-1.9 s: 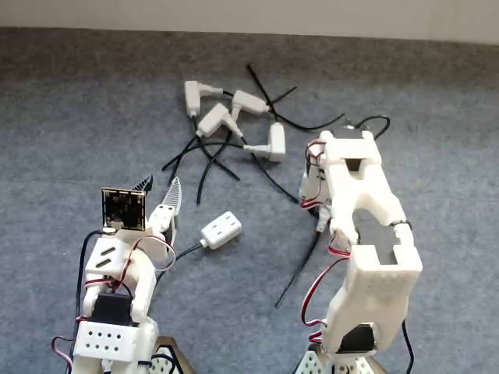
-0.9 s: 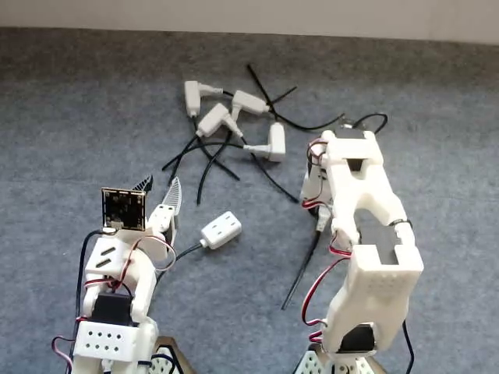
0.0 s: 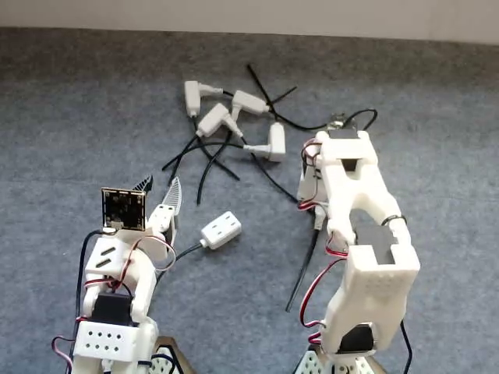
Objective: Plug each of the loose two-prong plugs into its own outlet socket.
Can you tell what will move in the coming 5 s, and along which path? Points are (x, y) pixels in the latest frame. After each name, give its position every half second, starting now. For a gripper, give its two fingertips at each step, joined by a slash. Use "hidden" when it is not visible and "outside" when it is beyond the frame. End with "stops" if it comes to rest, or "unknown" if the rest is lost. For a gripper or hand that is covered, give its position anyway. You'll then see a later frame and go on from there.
white two-prong plug with black cord: (320, 215) (320, 207) (318, 196) (291, 187) (251, 206) (235, 215) hidden hidden hidden hidden (245, 185)
left gripper: (151, 175)/(177, 177) (151, 175)/(177, 177) (155, 173)/(181, 175) (165, 153)/(192, 156) (181, 150)/(207, 157) (181, 163)/(207, 170) (180, 167)/(206, 174) (180, 168)/(206, 175) (187, 168)/(212, 175) (154, 164)/(178, 165) (115, 161)/(139, 156)
right gripper: (313, 211)/(329, 213) (313, 203)/(329, 204) (310, 193)/(326, 192) (282, 186)/(296, 179) (242, 207)/(253, 196) (225, 217)/(235, 205) (221, 220)/(230, 207) (219, 221)/(228, 208) (225, 219)/(235, 206) (237, 200)/(249, 192) (236, 184)/(252, 180)

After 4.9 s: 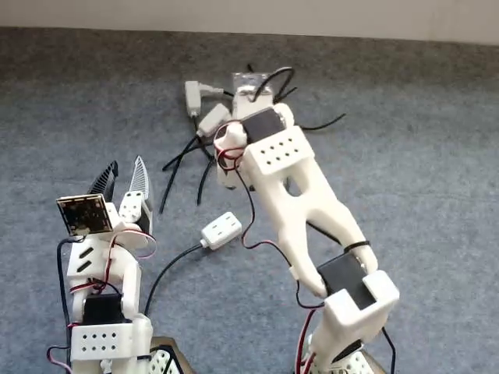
white two-prong plug with black cord: (249, 185) (227, 182) (231, 178) hidden hidden hidden (233, 222) (233, 219) (232, 218) (231, 218) (233, 222)
left gripper: (115, 161)/(139, 156) (115, 161)/(138, 155) (115, 161)/(138, 155) (115, 161)/(138, 155) (103, 163)/(126, 156) (83, 167)/(106, 158) (69, 174)/(92, 163) stops
right gripper: (240, 185)/(256, 180) (220, 179)/(235, 182) (224, 175)/(239, 178) (235, 185)/(248, 179) (236, 201)/(243, 188) (232, 214)/(233, 199) (232, 228)/(232, 214) (233, 226)/(233, 212) (233, 224)/(232, 210) (232, 224)/(231, 210) (235, 228)/(232, 213)

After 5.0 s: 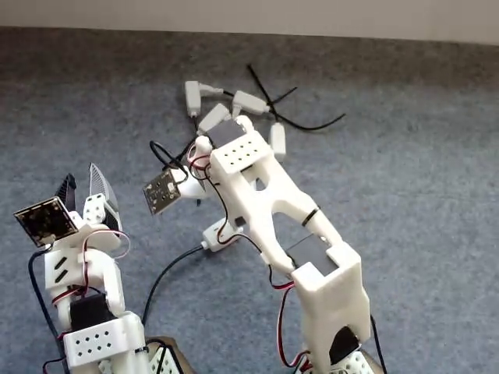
white outlet socket with black cord: (221, 234) (221, 234) (221, 235) (219, 236) (211, 242) (207, 242) (207, 240) stops
white two-prong plug with black cord: (233, 222) (233, 222) (232, 223) (230, 225) (222, 231) hidden hidden (292, 137) hidden hidden hidden
left gripper: (69, 174)/(92, 163) (69, 174)/(92, 163) (69, 174)/(92, 163) (69, 174)/(92, 163) (56, 178)/(78, 167) (19, 198)/(38, 182) (38, 204)/(57, 192) (114, 214)/(134, 227) (165, 224)/(186, 248) (194, 224)/(217, 247) (205, 224)/(224, 243)
right gripper: (235, 228)/(232, 213) (235, 228)/(232, 213) (234, 228)/(231, 214) (232, 230)/(228, 216) (223, 237)/(221, 223) (224, 221)/(223, 207) (240, 184)/(243, 170) (274, 153)/(283, 140) (313, 162)/(324, 150) (349, 192)/(360, 181) (351, 202)/(362, 191)

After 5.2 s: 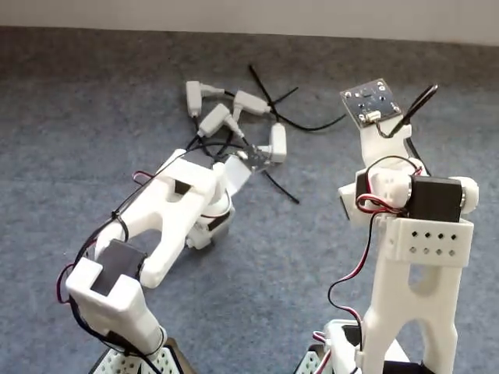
white outlet socket with black cord: (207, 234) (233, 203) (239, 192) (237, 190) (237, 190) (237, 190) (237, 190) (238, 199) (239, 207) (239, 207) (247, 205)
left gripper: (206, 221)/(223, 239) (223, 196)/(247, 202) (224, 189)/(253, 192) (218, 164)/(248, 166) (117, 145)/(144, 143) (99, 188)/(122, 183) stops
right gripper: (351, 203)/(363, 192) (362, 201)/(375, 191) (364, 199)/(377, 190) (363, 199)/(377, 190) (320, 199)/(333, 189) (243, 192)/(257, 184) (228, 178)/(243, 173) (231, 188)/(246, 183) (233, 198)/(248, 192) (223, 212)/(237, 205) (224, 209)/(238, 202)

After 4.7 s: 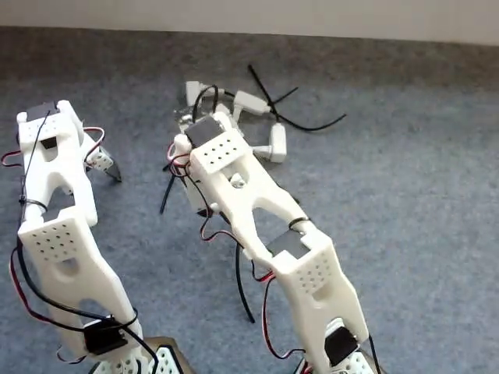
white outlet socket with black cord: (239, 207) (251, 204) (263, 200) stops
white two-prong plug with black cord: hidden hidden hidden (245, 210) (250, 216) (251, 217) (259, 227) (252, 243) hidden hidden hidden
left gripper: (99, 187)/(121, 182) (99, 187)/(120, 181) (99, 187)/(120, 181) (99, 187)/(121, 181) (107, 182)/(131, 178) (132, 168)/(164, 163) (152, 158)/(181, 158) (195, 177)/(223, 185) (215, 175)/(246, 181) (229, 165)/(264, 167) (239, 179)/(260, 194)
right gripper: (218, 217)/(233, 210) (227, 204)/(241, 196) (236, 190)/(249, 181) (242, 212)/(252, 198) (248, 224)/(258, 209) (249, 225)/(259, 210) (258, 236)/(267, 221) (250, 250)/(259, 235) (243, 252)/(251, 236) (237, 250)/(245, 235) (234, 248)/(241, 233)

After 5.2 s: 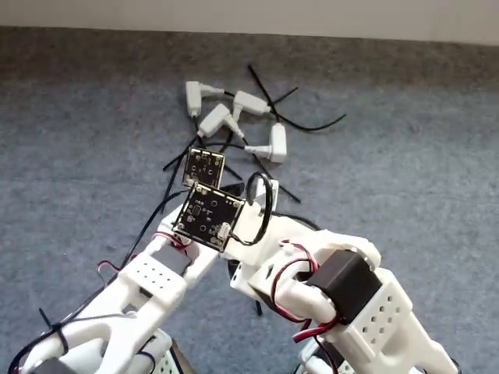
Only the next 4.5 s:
white two-prong plug with black cord: hidden hidden (247, 242) (264, 198) (276, 172) (284, 164) (277, 178) (268, 188) (268, 184) (272, 180)
left gripper: (243, 184)/(259, 205) (221, 152)/(254, 150) (180, 117)/(220, 107) (137, 134)/(165, 118) (119, 140)/(143, 122) (117, 139)/(140, 122) stops
right gripper: (232, 248)/(240, 232) (231, 248)/(239, 232) (246, 249)/(254, 235) (258, 201)/(271, 193) (268, 173)/(283, 169) (276, 164)/(292, 164) (270, 177)/(285, 178) (260, 188)/(276, 187) (260, 184)/(275, 183) (264, 180)/(280, 179)

